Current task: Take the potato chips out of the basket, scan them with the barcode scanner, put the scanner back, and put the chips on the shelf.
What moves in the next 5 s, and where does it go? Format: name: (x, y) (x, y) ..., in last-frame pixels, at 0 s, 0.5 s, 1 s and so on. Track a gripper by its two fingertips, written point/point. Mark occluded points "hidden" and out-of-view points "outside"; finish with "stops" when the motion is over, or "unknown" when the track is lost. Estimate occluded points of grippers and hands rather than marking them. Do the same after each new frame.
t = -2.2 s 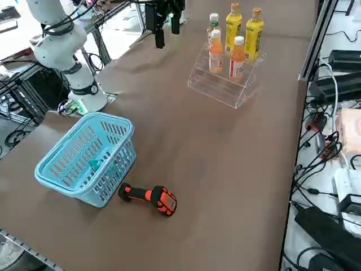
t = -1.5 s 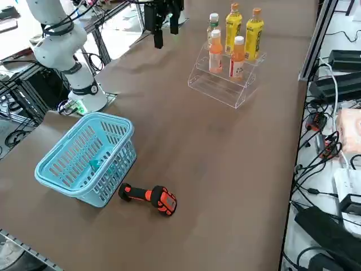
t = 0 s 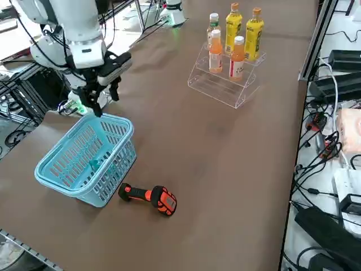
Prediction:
gripper: (98, 116)/(116, 101) (90, 132)/(107, 116) (87, 145)/(103, 128) (90, 152)/(105, 135) (92, 158)/(106, 141) (89, 161)/(103, 145) (87, 163)/(101, 146) (91, 168)/(105, 150) (91, 168)/(105, 151) (93, 169)/(106, 152) (96, 170)/(109, 152)

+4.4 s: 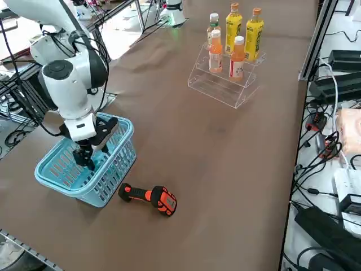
gripper: (92, 169)/(105, 152) (96, 170)/(109, 152) (95, 170)/(108, 153) (94, 171)/(106, 154) (94, 175)/(106, 158) (93, 176)/(106, 159) (93, 176)/(106, 159) (94, 176)/(106, 160) (96, 175)/(105, 163) stops

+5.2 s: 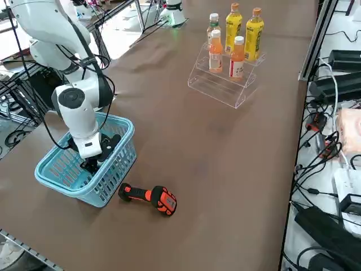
teal potato chips pack: (104, 169) (106, 167) (108, 165) (108, 161) (107, 153) (108, 144) (108, 135) (124, 108) (146, 103) (166, 104) (177, 111)
gripper: (98, 173)/(104, 166) (100, 173)/(105, 165) (102, 168)/(107, 160) (101, 165)/(106, 157) (99, 160)/(104, 152) (97, 152)/(102, 144) (99, 139)/(104, 130) (115, 112)/(120, 104) (133, 102)/(139, 95) (164, 106)/(168, 100) (172, 115)/(176, 108)

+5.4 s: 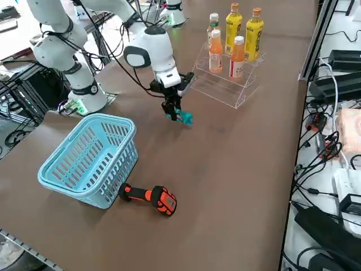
gripper: (175, 120)/(179, 114) (177, 126)/(182, 119) (175, 128)/(183, 115) (178, 125)/(185, 112) (175, 126)/(183, 113) (153, 149)/(163, 133) (132, 174)/(142, 155) (137, 193)/(143, 170) (138, 201)/(145, 178) (136, 204)/(143, 181) (137, 206)/(143, 183)

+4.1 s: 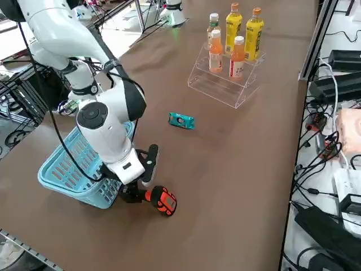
orange and black barcode scanner: (150, 198) (150, 198) (150, 198) (150, 198) (150, 198) (150, 197) (152, 195) (154, 192) (159, 179) (168, 155) (178, 132)
gripper: (138, 202)/(145, 178) (136, 205)/(143, 182) (137, 206)/(143, 183) (138, 207)/(144, 187) (139, 206)/(144, 189) (140, 205)/(144, 191) (141, 203)/(143, 193) (142, 202)/(145, 192) (147, 193)/(148, 183) (158, 174)/(159, 163) (168, 138)/(171, 129)

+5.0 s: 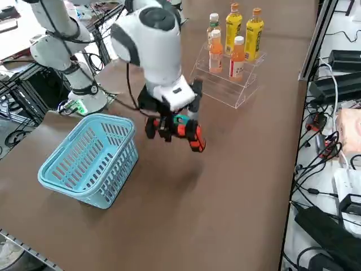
orange and black barcode scanner: (178, 132) (176, 117) (175, 102) (173, 88) (172, 90) (171, 93) (169, 95) (170, 95) (171, 99) (171, 104) (167, 133)
gripper: (168, 138)/(171, 129) (169, 111)/(173, 105) (163, 98)/(168, 93) (165, 89)/(170, 85) (162, 94)/(167, 90) (161, 96)/(166, 92) (160, 97)/(165, 93) (161, 97)/(166, 94) (164, 96)/(169, 92) (162, 108)/(167, 103) (157, 137)/(160, 130)

